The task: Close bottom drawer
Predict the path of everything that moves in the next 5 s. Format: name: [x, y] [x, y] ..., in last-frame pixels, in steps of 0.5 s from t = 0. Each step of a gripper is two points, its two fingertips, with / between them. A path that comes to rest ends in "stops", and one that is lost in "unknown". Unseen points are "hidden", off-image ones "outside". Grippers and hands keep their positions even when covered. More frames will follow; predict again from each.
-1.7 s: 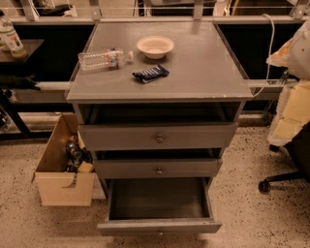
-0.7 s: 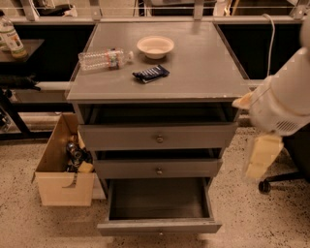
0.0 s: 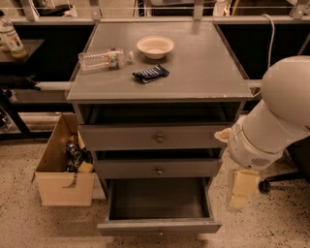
robot gripper: [215, 135]/[232, 210] [203, 150]/[221, 222] [192, 166]/[209, 233] [182, 180]/[197, 242] [179, 188]/[192, 246] [176, 196]/[187, 246] [169, 208]/[182, 246] [164, 224]/[175, 246] [165, 240]/[170, 246] [168, 246]/[170, 246] [172, 246]/[174, 246]

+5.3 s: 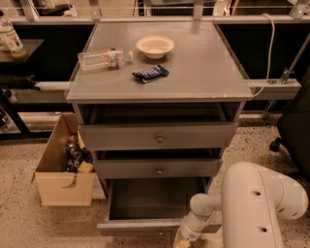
gray drawer with round knob: [159, 207] [159, 207] [159, 207] [159, 207] [159, 204] [159, 201] [159, 201] [159, 201] [159, 199] stops
robot gripper: [175, 246]/[177, 246] [177, 240]/[178, 243] [177, 237]/[179, 240] [177, 237]/[179, 240] [178, 229]/[182, 244] [178, 222]/[184, 246] [177, 226]/[181, 243] [179, 227]/[182, 233] [180, 225]/[182, 228] stops

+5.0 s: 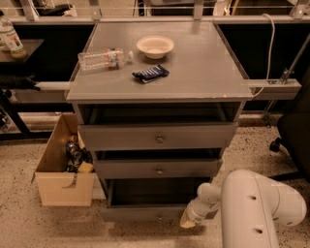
gray drawer with round knob: [159, 198] [159, 197] [158, 194] [158, 193] [158, 193] [158, 192] [158, 191] [158, 189] [158, 188] [158, 187] [158, 184]
robot gripper: [181, 224]/[183, 227] [180, 218]/[184, 231] [181, 208]/[187, 241] [182, 211]/[186, 233] [182, 214]/[185, 224] [183, 213]/[184, 216] [183, 207]/[184, 210] [183, 204]/[185, 207] [183, 203]/[185, 206] [184, 200]/[186, 210] [185, 190]/[189, 221]

